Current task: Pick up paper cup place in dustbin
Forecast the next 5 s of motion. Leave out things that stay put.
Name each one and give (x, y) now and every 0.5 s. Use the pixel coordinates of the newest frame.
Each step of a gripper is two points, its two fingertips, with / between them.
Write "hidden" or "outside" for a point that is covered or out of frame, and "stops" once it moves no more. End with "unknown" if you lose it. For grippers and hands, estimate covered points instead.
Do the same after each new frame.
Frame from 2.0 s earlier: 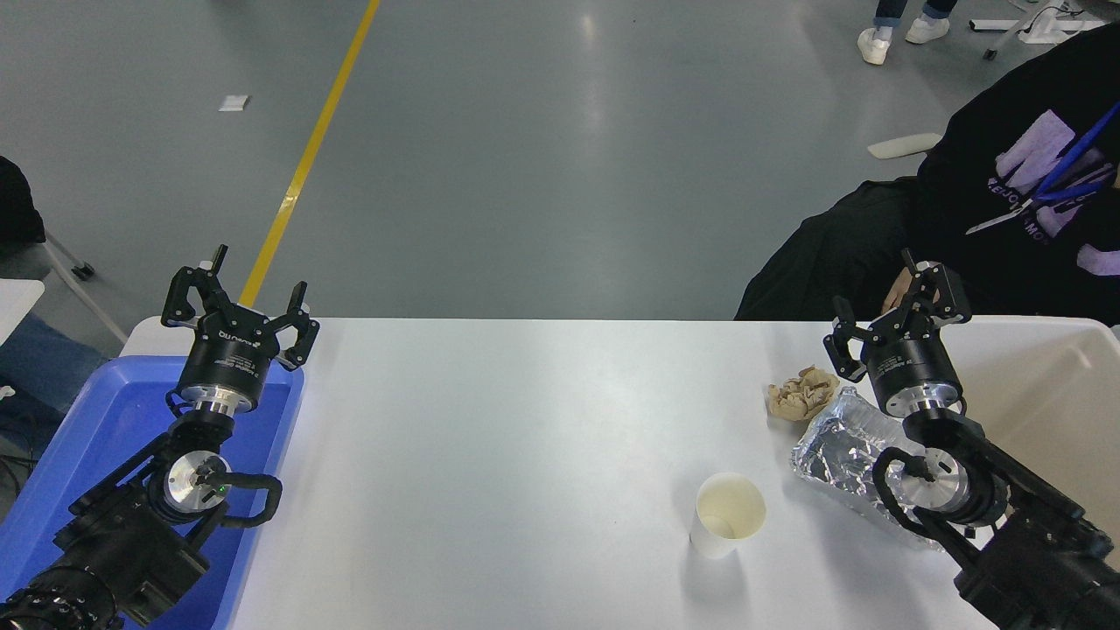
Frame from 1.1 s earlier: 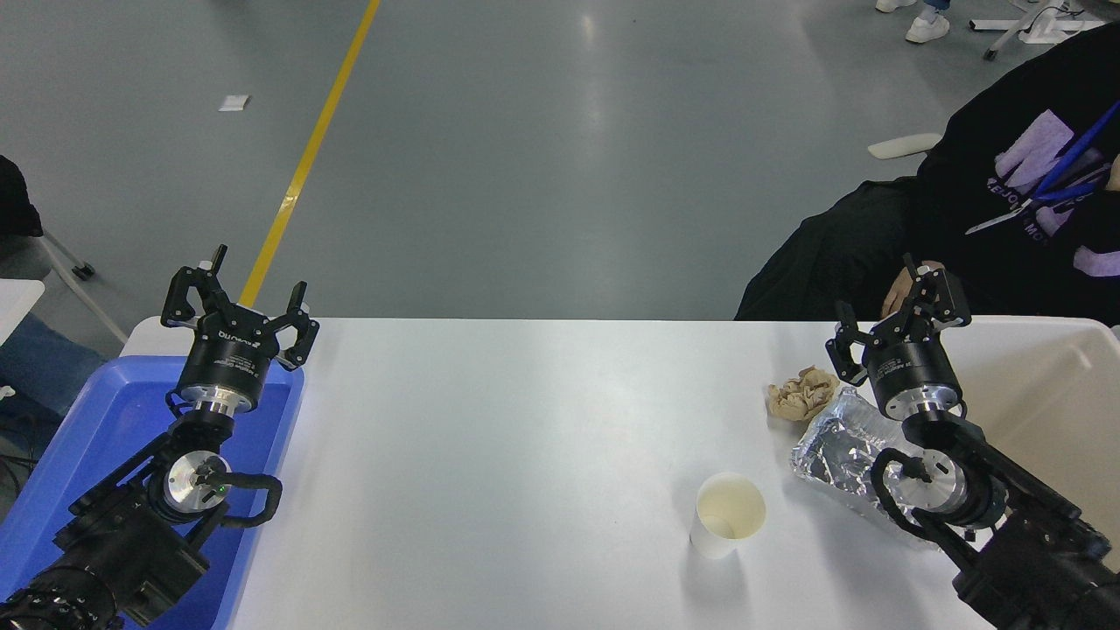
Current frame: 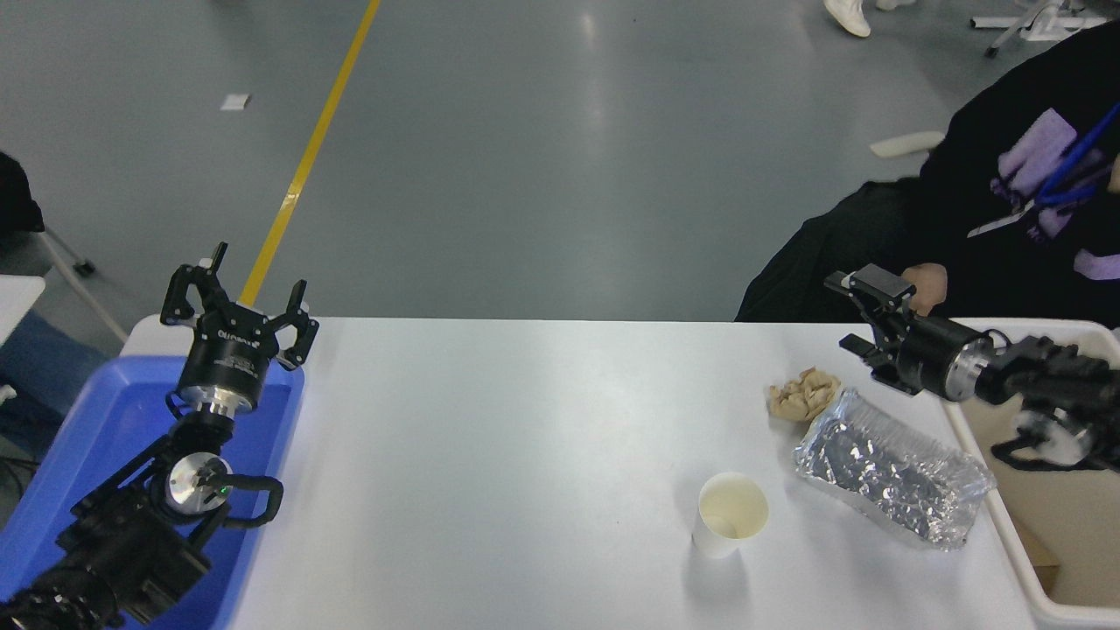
robot's right gripper: (826, 277)/(831, 336) (809, 273)/(868, 314) (781, 279)/(868, 287) (844, 273)/(943, 276) (841, 249)/(943, 267) (826, 300)/(932, 316) (797, 368)/(895, 379) (761, 478)/(847, 483) (736, 498)/(813, 503) (726, 511)/(802, 518) (735, 515)/(783, 520)

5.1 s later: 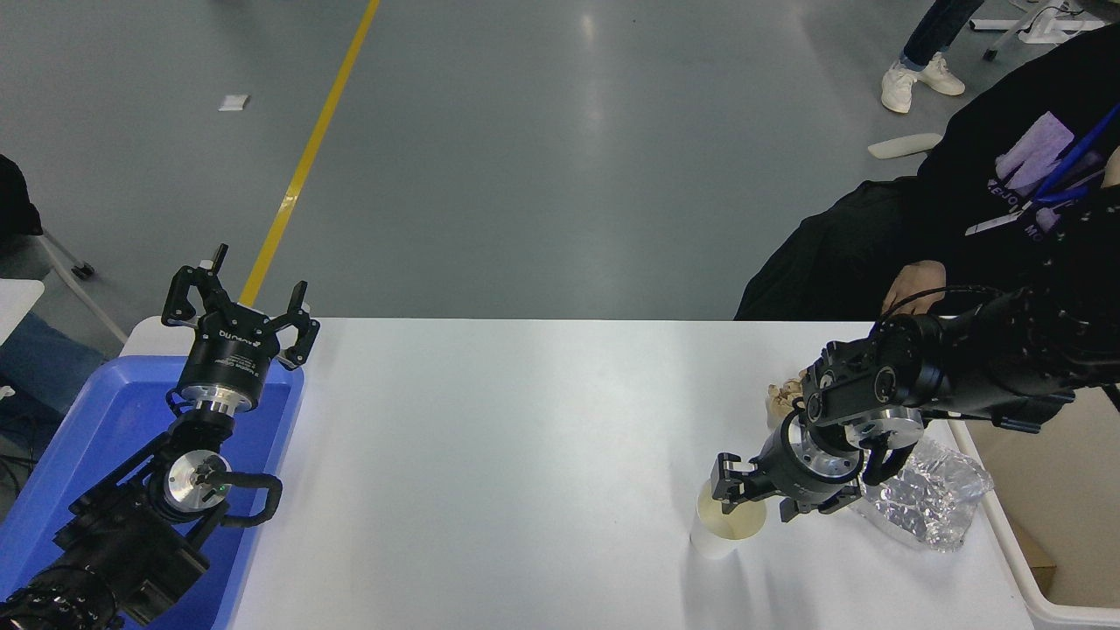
white paper cup: (728, 515) (728, 515) (723, 514) (716, 513) (719, 515) (739, 472) (785, 301) (863, 270) (975, 320) (1085, 366) hidden
robot's right gripper: (736, 516)/(779, 521) (735, 519)/(769, 523) (739, 523)/(759, 526) (748, 527)/(748, 527) (752, 530)/(752, 530) (772, 511)/(772, 511) (840, 289)/(840, 289) (863, 255)/(863, 255) (1019, 328)/(1019, 328) outside outside

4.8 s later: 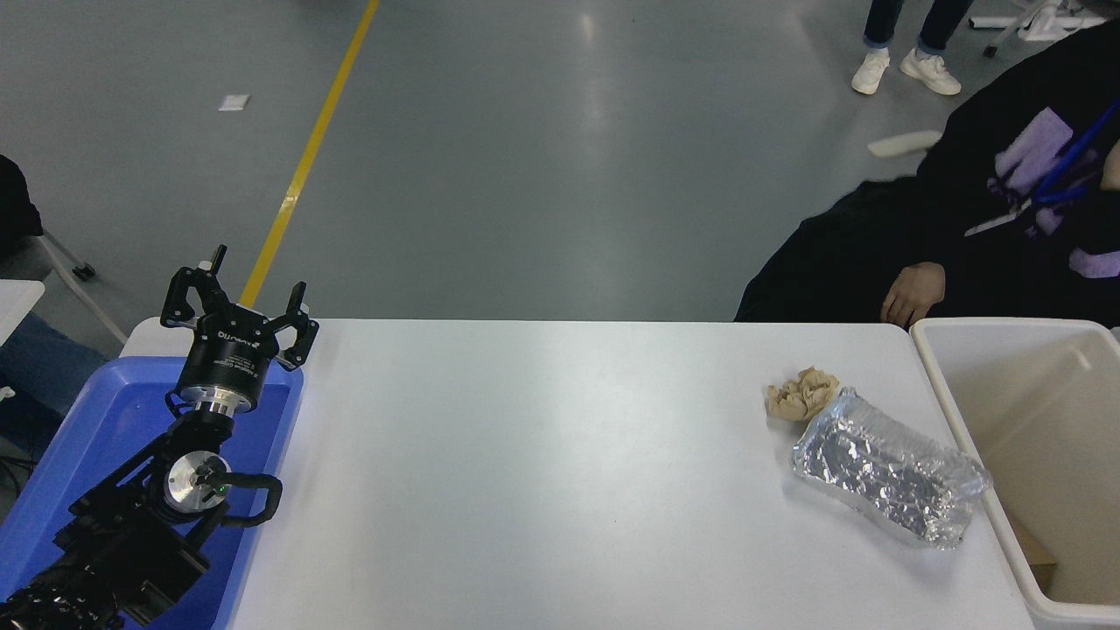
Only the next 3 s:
robot's right gripper: outside outside outside outside outside (1028, 418)/(1108, 465) (878, 379)/(973, 406)

